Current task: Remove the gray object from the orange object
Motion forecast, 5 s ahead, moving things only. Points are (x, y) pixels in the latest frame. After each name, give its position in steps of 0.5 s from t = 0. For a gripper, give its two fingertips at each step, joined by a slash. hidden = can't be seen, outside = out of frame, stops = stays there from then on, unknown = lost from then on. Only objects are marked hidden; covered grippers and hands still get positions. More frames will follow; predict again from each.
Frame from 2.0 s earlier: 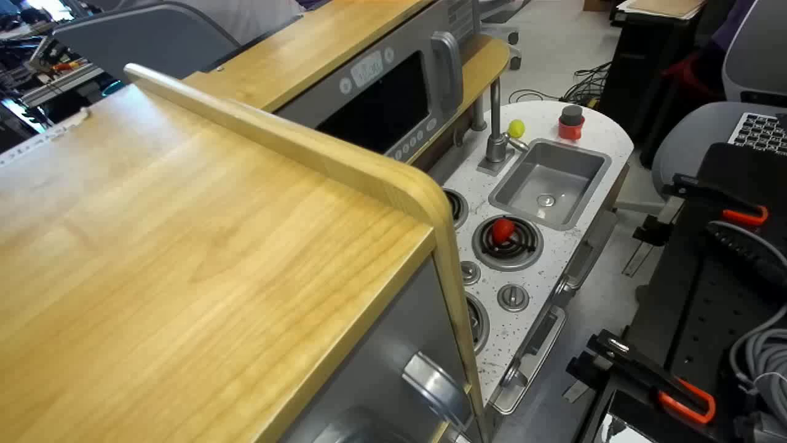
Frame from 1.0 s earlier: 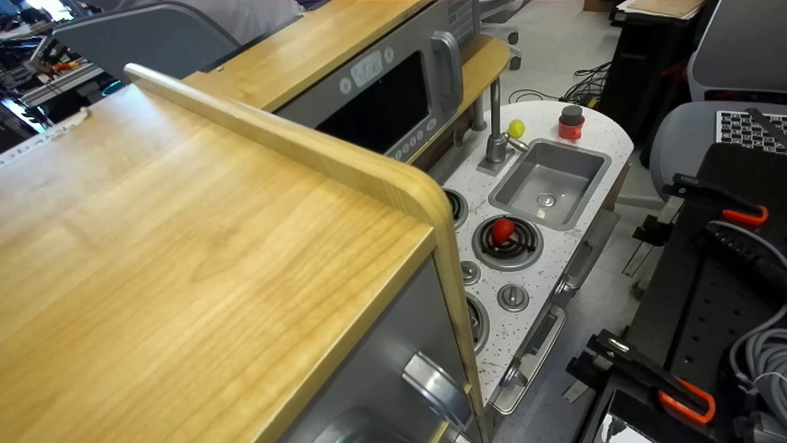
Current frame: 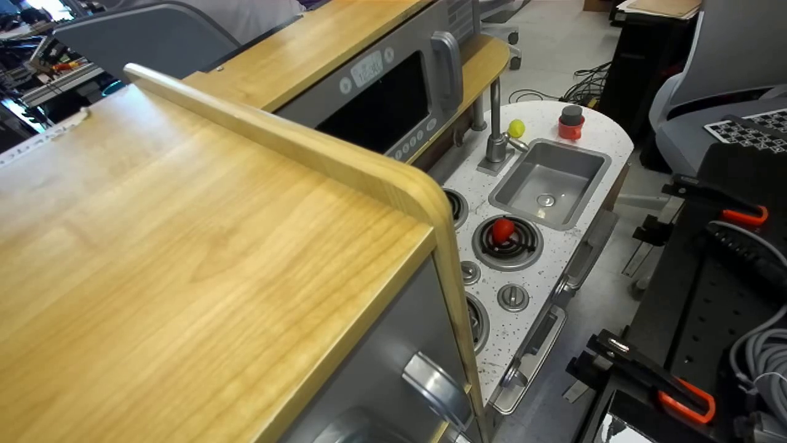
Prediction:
gripper: outside outside outside outside (729, 9)/(713, 45) (712, 51)/(692, 83) (719, 57)/(691, 84) (674, 66)/(638, 87) (635, 73)/(600, 92) (609, 76)/(577, 96) (596, 85)/(566, 106)

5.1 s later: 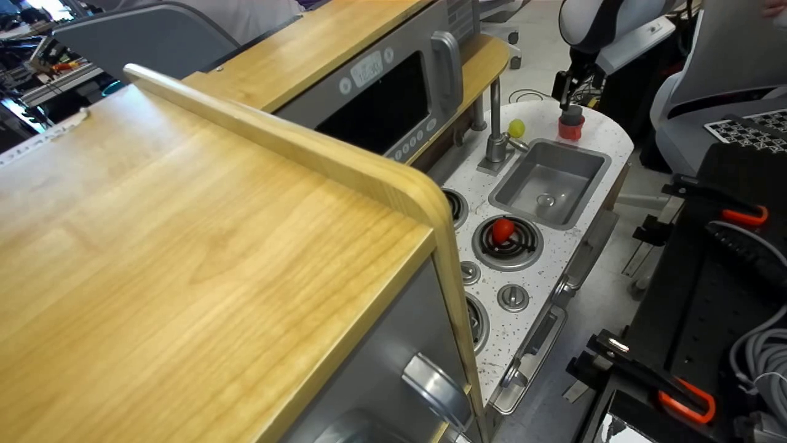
gray cylinder: (571, 121) (571, 121) (571, 121) (571, 120) (571, 119) (573, 111) (594, 98) (606, 110) (618, 121) (628, 132) (609, 132)
gray mesh-back chair: (145, 52) (145, 52) (145, 52) (145, 52) (145, 52) (145, 52) (145, 52) (128, 60) (112, 68) (95, 77) (87, 80)
gripper: (595, 87)/(566, 108) (589, 100)/(563, 122) (585, 101)/(562, 124) (579, 109)/(566, 122) (578, 108)/(566, 120) (579, 105)/(567, 117) (601, 86)/(590, 97) (649, 84)/(636, 96) (655, 103)/(642, 115) (638, 119)/(626, 130) (614, 120)/(603, 131)

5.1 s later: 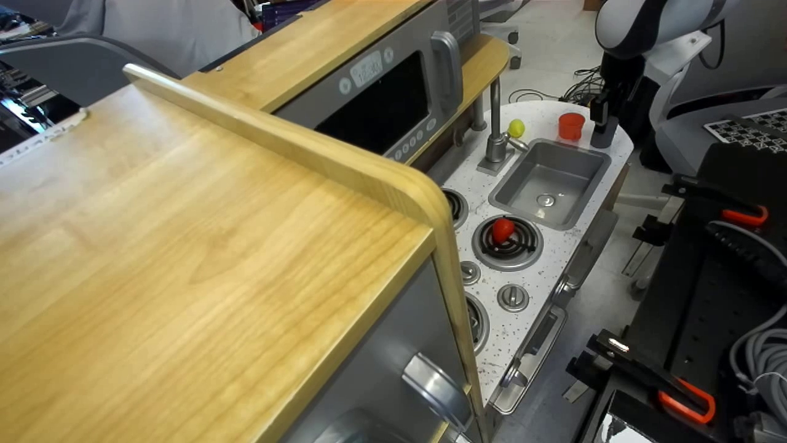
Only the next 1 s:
gripper: (613, 120)/(601, 131) (623, 112)/(601, 133) (638, 74)/(616, 97)

